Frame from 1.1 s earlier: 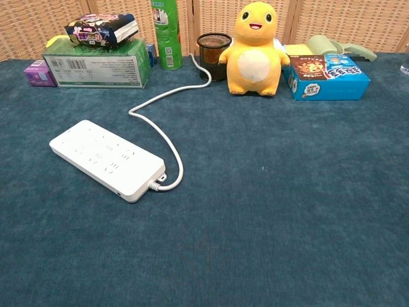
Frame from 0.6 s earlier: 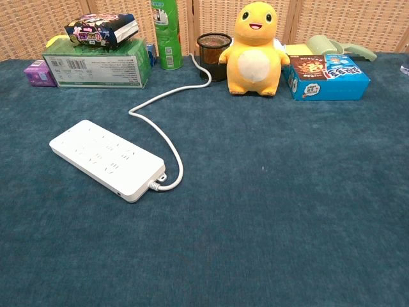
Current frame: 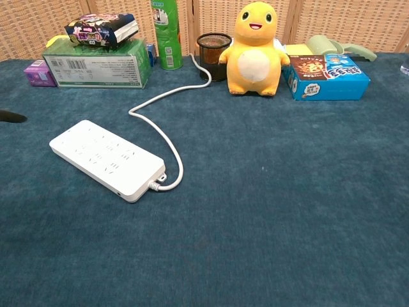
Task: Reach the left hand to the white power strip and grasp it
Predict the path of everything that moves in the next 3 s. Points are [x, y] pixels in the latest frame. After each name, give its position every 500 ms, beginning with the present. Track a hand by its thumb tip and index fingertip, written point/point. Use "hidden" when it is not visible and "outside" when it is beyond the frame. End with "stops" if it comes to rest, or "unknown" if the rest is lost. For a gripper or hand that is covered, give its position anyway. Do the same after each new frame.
left robot hand: [0, 159]/[26, 119] [70, 186]/[93, 156] [106, 184]/[123, 161] [109, 187]/[125, 166] [115, 190]/[130, 170] [117, 188]/[131, 172] [119, 187]/[132, 173]

